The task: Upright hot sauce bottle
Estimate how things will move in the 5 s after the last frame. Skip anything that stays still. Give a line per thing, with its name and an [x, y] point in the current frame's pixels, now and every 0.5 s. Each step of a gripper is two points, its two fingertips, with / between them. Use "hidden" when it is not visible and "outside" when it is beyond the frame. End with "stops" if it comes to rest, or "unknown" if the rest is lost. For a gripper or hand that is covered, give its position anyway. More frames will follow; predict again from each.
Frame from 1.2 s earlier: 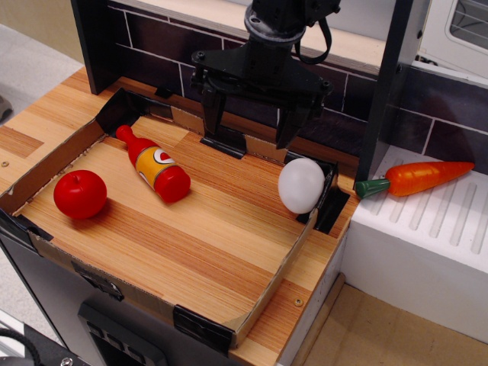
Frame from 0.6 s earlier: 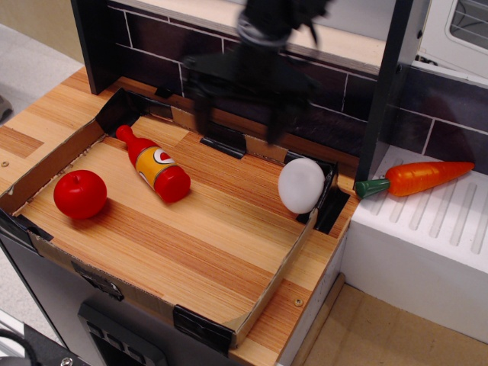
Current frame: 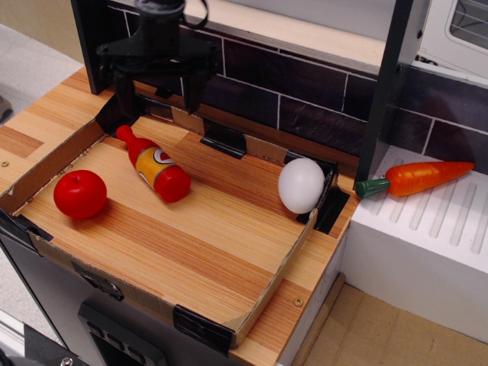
red hot sauce bottle: [156, 167] [156, 167] [156, 167] [156, 167] [156, 167] [151, 165] [143, 155] [143, 140] [165, 139] [181, 139] [186, 153]
black robot gripper: [127, 114]/[192, 113] [94, 127]/[154, 121] [103, 144]/[160, 134] [113, 158]/[165, 142] [122, 157]/[154, 144] [119, 150]/[141, 140] [110, 134]/[131, 125] [110, 110]/[131, 101] [135, 105]/[157, 96] [151, 106]/[173, 96] [160, 122]/[183, 113]

